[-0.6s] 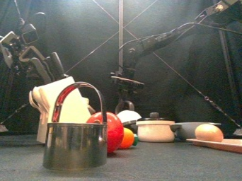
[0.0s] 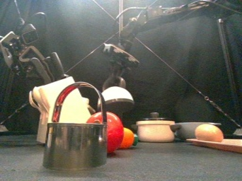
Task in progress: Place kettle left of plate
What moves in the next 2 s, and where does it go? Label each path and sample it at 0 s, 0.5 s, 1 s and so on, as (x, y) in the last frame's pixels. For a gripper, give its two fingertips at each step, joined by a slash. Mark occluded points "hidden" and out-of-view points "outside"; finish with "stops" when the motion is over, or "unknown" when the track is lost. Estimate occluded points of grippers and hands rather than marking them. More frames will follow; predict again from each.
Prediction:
white kettle with gray handle: (116, 98) (113, 71) (140, 86) (158, 99) (164, 110)
right gripper: (113, 81)/(116, 80) (108, 50)/(113, 50) (134, 61)/(138, 61) (150, 72)/(155, 70) (152, 82)/(157, 80)

